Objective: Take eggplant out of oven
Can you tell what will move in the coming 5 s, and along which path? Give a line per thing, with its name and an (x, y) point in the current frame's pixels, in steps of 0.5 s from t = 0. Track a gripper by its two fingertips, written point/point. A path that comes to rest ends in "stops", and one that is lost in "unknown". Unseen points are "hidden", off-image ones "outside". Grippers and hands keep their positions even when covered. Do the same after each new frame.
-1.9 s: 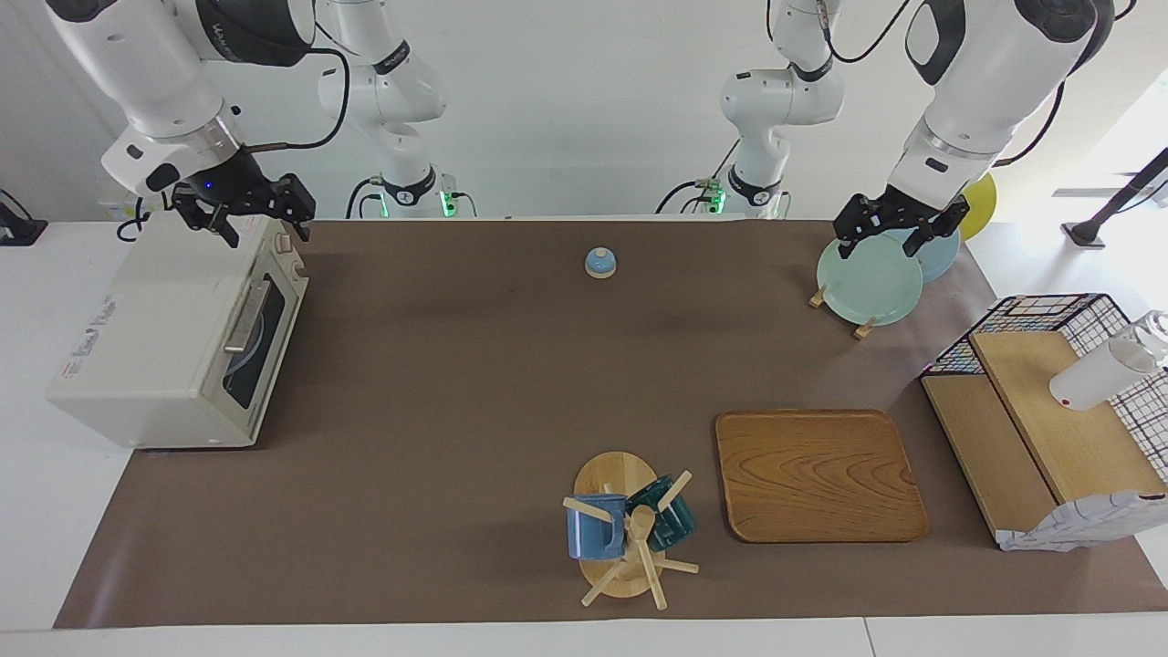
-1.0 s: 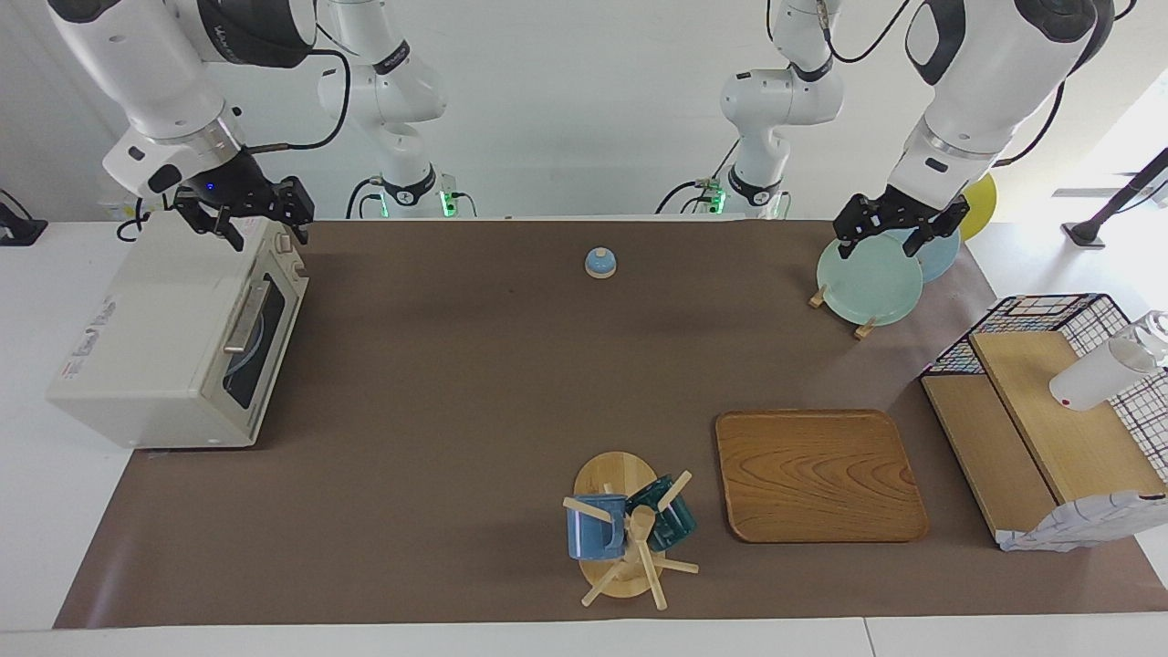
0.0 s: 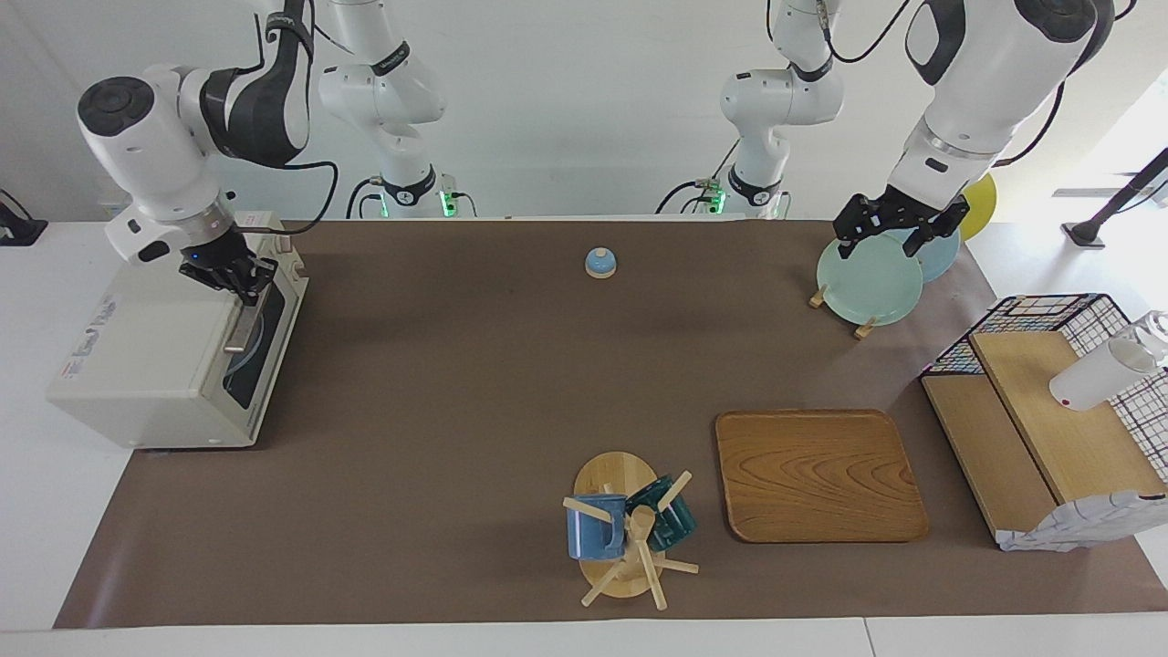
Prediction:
oven door with glass window: (259, 341) (259, 341) (265, 343) (309, 360) (318, 369) stops
light blue plate: (252, 343) (252, 343) (252, 343) (252, 343) (254, 343) (257, 343) (259, 343) (258, 343) (258, 346) (285, 352) (452, 332)
dark purple eggplant: hidden hidden hidden (244, 334) (258, 336) (261, 336) (261, 337) (261, 338) (262, 340) (279, 347) (434, 333)
robot's right gripper: (251, 300)/(252, 300) (254, 309)/(254, 309) (299, 321)/(300, 321) (361, 360)/(361, 360) (372, 374)/(372, 374) (395, 375)/(395, 375) (329, 346)/(356, 349) (297, 341)/(324, 344) (313, 346)/(315, 346) (335, 341)/(336, 341) (498, 325)/(499, 325)

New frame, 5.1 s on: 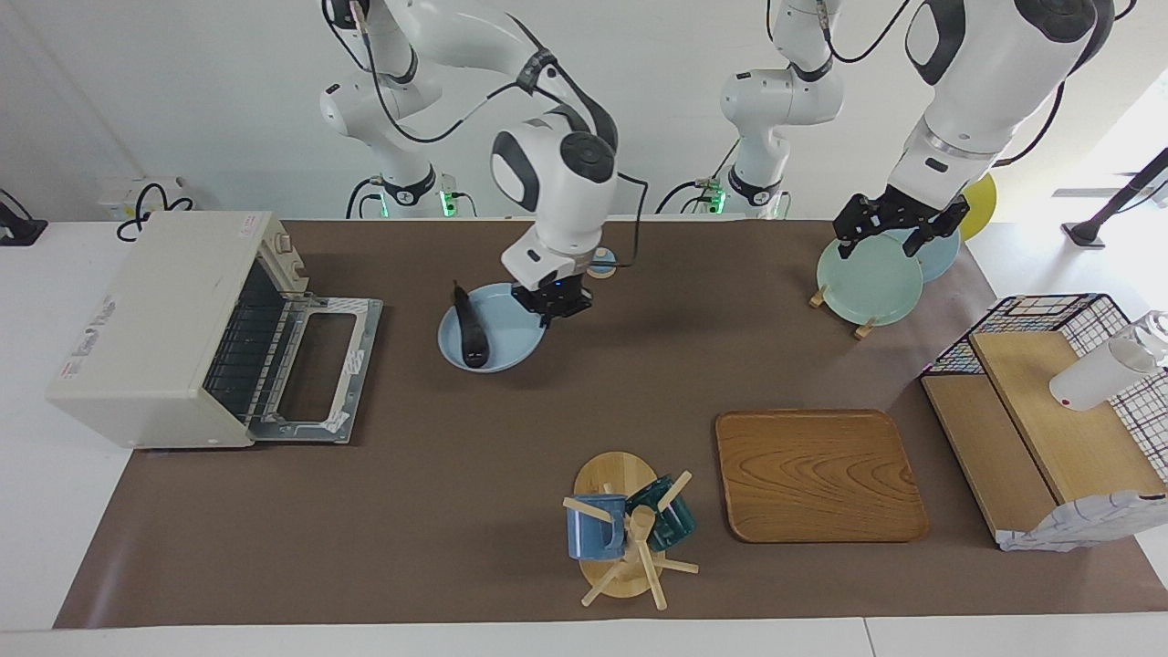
oven door with glass window: (318, 369) (318, 369) (318, 369) (318, 369) (318, 369) (318, 369) (318, 369) (316, 367) (302, 360) (263, 341) (259, 341)
light blue plate: (491, 327) (547, 331) (595, 346) stops
dark purple eggplant: (471, 328) (528, 330) (584, 345) (604, 349) stops
robot's left gripper: (843, 255)/(903, 252) (843, 255)/(903, 252) (843, 255)/(903, 252) (842, 254)/(902, 252) (839, 253)/(900, 250) (806, 257)/(867, 257) (668, 300)/(722, 306) (585, 355)/(633, 362) (578, 361)/(624, 368) (580, 361)/(620, 367) (593, 366)/(612, 369)
robot's right gripper: (533, 325)/(534, 325) (617, 342)/(617, 342) (642, 347)/(645, 347) (596, 351)/(612, 352) (453, 356)/(454, 356) (394, 369)/(395, 370) (379, 366)/(380, 367) (370, 367)/(373, 367) (348, 350)/(351, 350) (266, 316)/(273, 317) (256, 275)/(268, 276)

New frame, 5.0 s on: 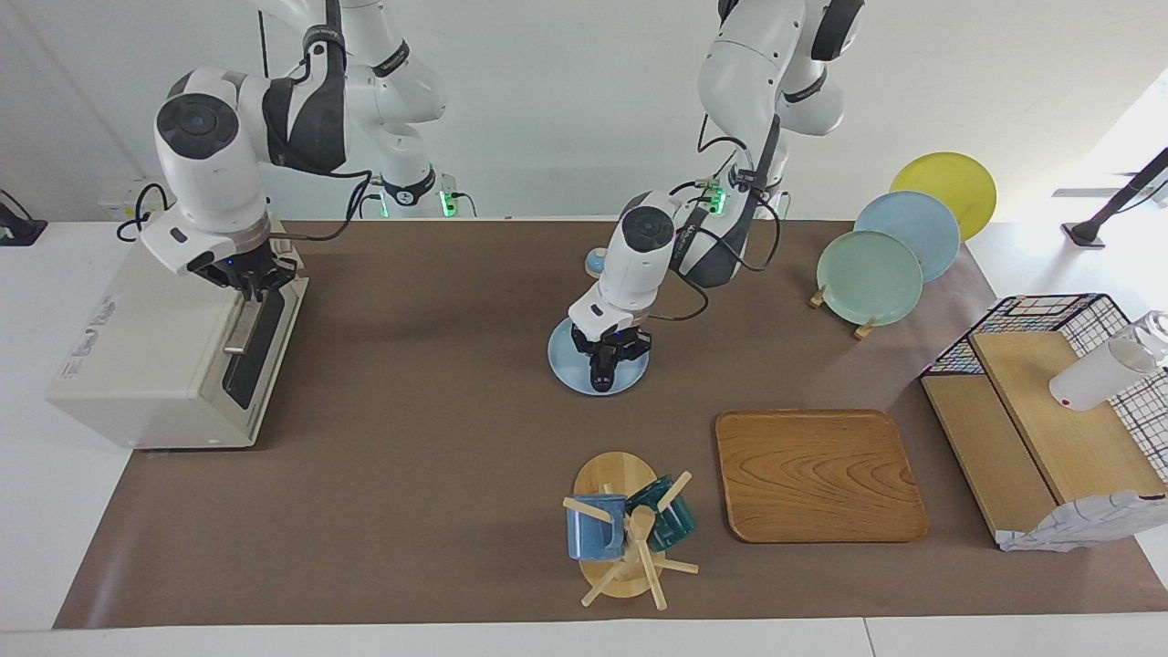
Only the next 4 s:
dark purple eggplant: (602, 354) (680, 377) (778, 426) (809, 457) (821, 465) stops
robot's left gripper: (595, 366)/(614, 369) (667, 384)/(688, 384) (763, 432)/(785, 431) (798, 469)/(820, 469) (804, 474)/(826, 474) (798, 473)/(843, 472) (812, 456)/(866, 452) (831, 356)/(890, 351) (836, 258)/(896, 253)
robot's right gripper: (260, 270)/(273, 271) (267, 249)/(305, 249) (256, 247)/(320, 246) (253, 253)/(318, 252) (253, 251)/(318, 250) (248, 250)/(313, 250) stops

